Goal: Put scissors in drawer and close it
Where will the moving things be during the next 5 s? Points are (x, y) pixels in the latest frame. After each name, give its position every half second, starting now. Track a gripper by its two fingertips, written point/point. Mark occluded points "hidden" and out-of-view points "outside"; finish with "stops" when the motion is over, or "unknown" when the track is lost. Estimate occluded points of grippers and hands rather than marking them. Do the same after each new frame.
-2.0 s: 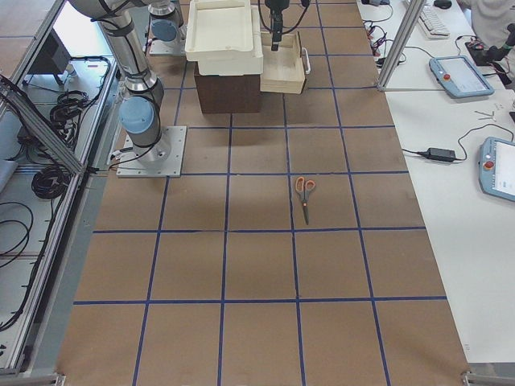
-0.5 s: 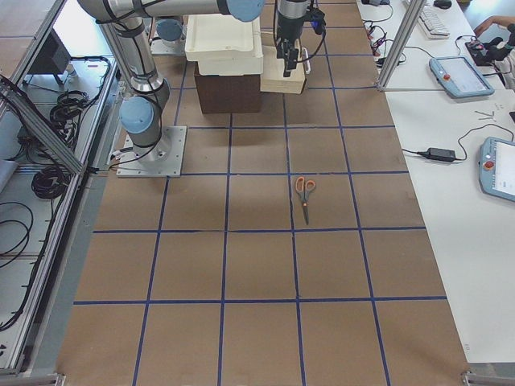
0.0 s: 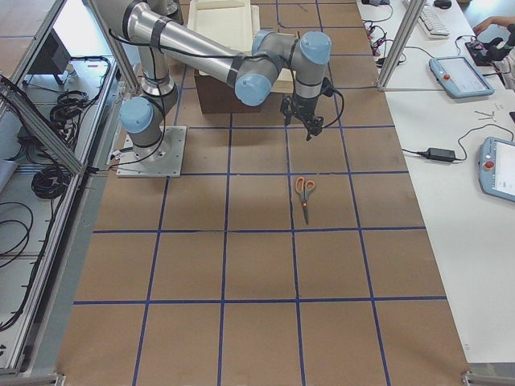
orange-handled scissors: (305, 198) (305, 198) (305, 198) (305, 198) (305, 198) (305, 198) (304, 199) (308, 184) (314, 166) (318, 144) (312, 84)
robot's right gripper: (289, 123)/(308, 137) (292, 168)/(315, 176) (293, 190)/(316, 192) (292, 196)/(314, 194) (292, 198)/(313, 196) (294, 199)/(311, 197) (298, 200)/(307, 199) (305, 199)/(313, 198) (310, 187)/(318, 187) (314, 145)/(322, 144) (311, 83)/(319, 82)

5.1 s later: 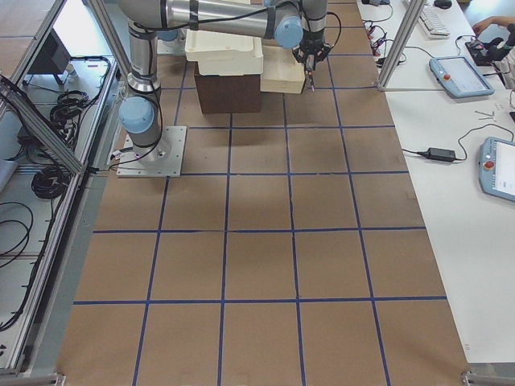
orange-handled scissors: (311, 68) (292, 48) (288, 49) (287, 54) (285, 59) (284, 61) stops
robot's right gripper: (306, 71)/(314, 71) (288, 50)/(295, 50) (284, 50)/(291, 50) (280, 56)/(287, 56) (280, 59)/(287, 60) (280, 61)/(287, 62) (280, 62)/(286, 63) (274, 62)/(288, 63) (284, 49)/(304, 51) (290, 48)/(313, 54) (286, 47)/(304, 58)

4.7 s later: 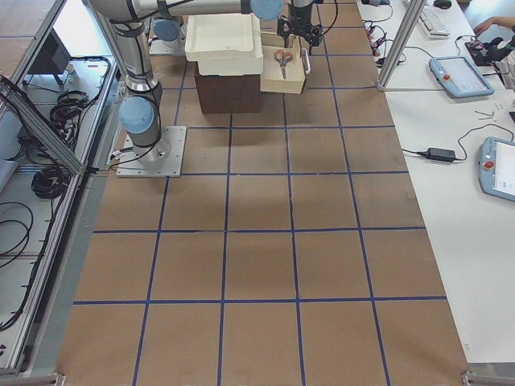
orange-handled scissors: (283, 64) (283, 64) (283, 64) (283, 64) (283, 64) (282, 63) (279, 63) (277, 62) (273, 62) (269, 62) hidden
wooden drawer with white handle: (283, 63) (283, 63) (283, 63) (283, 63) (283, 63) (282, 62) (280, 62) (277, 61) (273, 61) (267, 62) (260, 62)
robot's left gripper: outside outside/(305, 2) (315, 16)/(317, 23) (308, 30)/(312, 37) (301, 34)/(305, 41) (298, 33)/(302, 41) (294, 33)/(298, 41) (291, 33)/(295, 40) (287, 35)/(291, 43) (282, 36)/(286, 43) (276, 37)/(280, 45)
robot's right gripper: (289, 47)/(311, 54) (285, 47)/(299, 60) (279, 43)/(283, 59) (277, 45)/(279, 62) (278, 46)/(280, 63) (278, 48)/(281, 65) stops

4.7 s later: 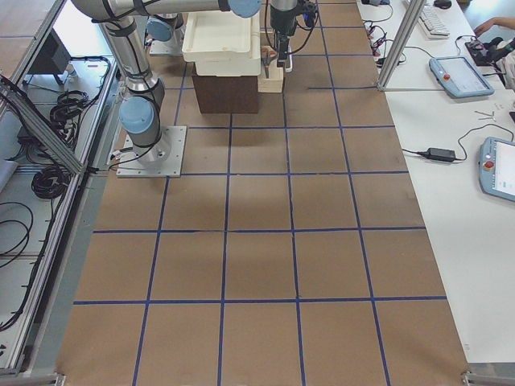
wooden drawer with white handle: (264, 62) (257, 62) (251, 63) (250, 63) (249, 62) (248, 62) stops
robot's left gripper: (279, 37)/(283, 44) (274, 37)/(278, 44) (271, 36)/(274, 44) (271, 35)/(274, 43) (270, 33)/(273, 42) (266, 31)/(269, 40) (264, 31)/(267, 40) (265, 30)/(268, 39) (279, 21)/(282, 29) outside/(286, 7) outside/(288, 0)

